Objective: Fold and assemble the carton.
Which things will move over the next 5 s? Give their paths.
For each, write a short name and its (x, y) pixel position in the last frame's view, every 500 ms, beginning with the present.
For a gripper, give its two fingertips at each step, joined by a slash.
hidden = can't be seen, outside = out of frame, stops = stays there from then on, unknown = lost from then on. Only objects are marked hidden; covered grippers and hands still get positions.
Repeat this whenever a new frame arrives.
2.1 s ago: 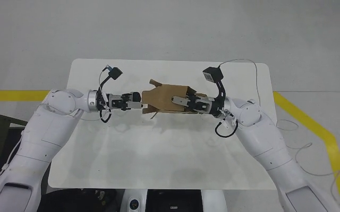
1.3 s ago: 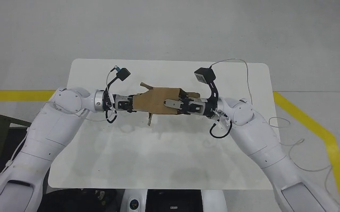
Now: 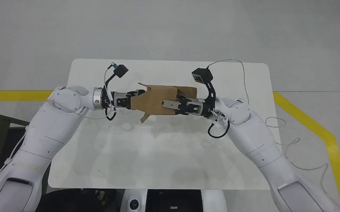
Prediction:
brown cardboard carton: (163, 100) (169, 93) (164, 97) (160, 101) (161, 106) (162, 112) (159, 110) (157, 109) (156, 109) (167, 105) (169, 103)
robot's left gripper: (146, 97)/(147, 105) (145, 102)/(146, 110) (145, 99)/(145, 108) (147, 101)/(147, 109) (143, 97)/(143, 104) (136, 90)/(137, 97) (140, 95)/(140, 101) (142, 96)/(142, 103) (142, 97)/(142, 104) (138, 92)/(136, 99) (140, 97)/(142, 108)
robot's right gripper: (162, 103)/(162, 103) (168, 95)/(168, 95) (162, 101)/(162, 101) (159, 104)/(159, 104) (163, 103)/(163, 103) (157, 121)/(157, 121) (158, 111)/(158, 111) (156, 112)/(156, 112) (154, 112)/(154, 112) (165, 106)/(165, 106) (166, 105)/(166, 105)

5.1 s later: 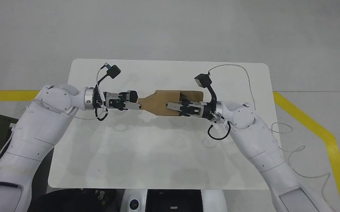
brown cardboard carton: (169, 103) (166, 103) (163, 104) (161, 105) (160, 105) (160, 106) (161, 107) (166, 109) (164, 113) (164, 114) (164, 116)
robot's left gripper: (137, 98)/(140, 107) (138, 99)/(140, 107) (139, 99)/(141, 107) (142, 100)/(144, 108) (145, 101)/(145, 109) (146, 101)/(146, 109) (145, 101)/(146, 109) (138, 92)/(140, 106) (137, 95)/(140, 121) (138, 96)/(141, 123) (139, 95)/(142, 124)
robot's right gripper: (166, 105)/(166, 105) (163, 106)/(163, 106) (157, 108)/(157, 108) (153, 109)/(153, 109) (153, 109)/(153, 109) (153, 109)/(153, 109) (155, 109)/(155, 109) (160, 109)/(160, 109) (158, 113)/(158, 113) (158, 114)/(161, 116) (167, 117)/(170, 116)

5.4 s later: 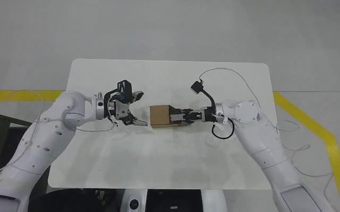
robot's left gripper: (143, 94)/(147, 126) (146, 105)/(148, 137) (150, 103)/(152, 134) (155, 103)/(157, 134) (158, 106)/(160, 136) (159, 108)/(161, 138) stops
robot's right gripper: (170, 118)/(172, 117) (176, 116)/(176, 116) (177, 125)/(177, 125) (177, 130)/(178, 130) (172, 125)/(172, 125) (169, 123)/(169, 123) (178, 122)/(178, 122) (176, 118)/(176, 118) (170, 123)/(170, 123) (165, 125)/(165, 125) (169, 122)/(169, 122)

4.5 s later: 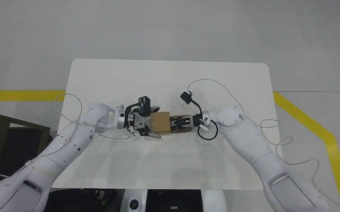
robot's right gripper: (165, 125)/(165, 125) (169, 122)/(169, 122) (185, 117)/(189, 119) (189, 123)/(195, 125) (181, 123)/(186, 125) (176, 118)/(180, 119) (172, 118)/(175, 120) (169, 122)/(171, 124) (169, 124)/(171, 125) (171, 126)/(173, 127) (172, 127)/(174, 128)

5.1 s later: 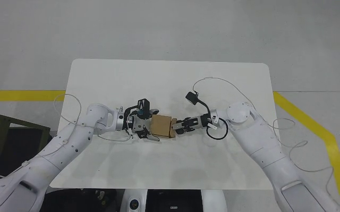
robot's left gripper: (158, 111)/(159, 142) (158, 112)/(159, 142) (159, 112)/(159, 143) (159, 113)/(159, 143) (159, 113)/(159, 143) (159, 112)/(159, 142) (159, 112)/(159, 142) (154, 105)/(156, 134) (133, 84)/(141, 112) (114, 68)/(128, 94) (104, 57)/(121, 83)
robot's right gripper: (172, 127)/(174, 128) (170, 127)/(173, 127) (166, 125)/(169, 126) (166, 123)/(169, 124) (168, 125)/(171, 127) (170, 129)/(174, 131) (164, 132)/(168, 133) (171, 125)/(174, 125) (192, 111)/(195, 102) (213, 95)/(224, 79) (224, 85)/(240, 65)

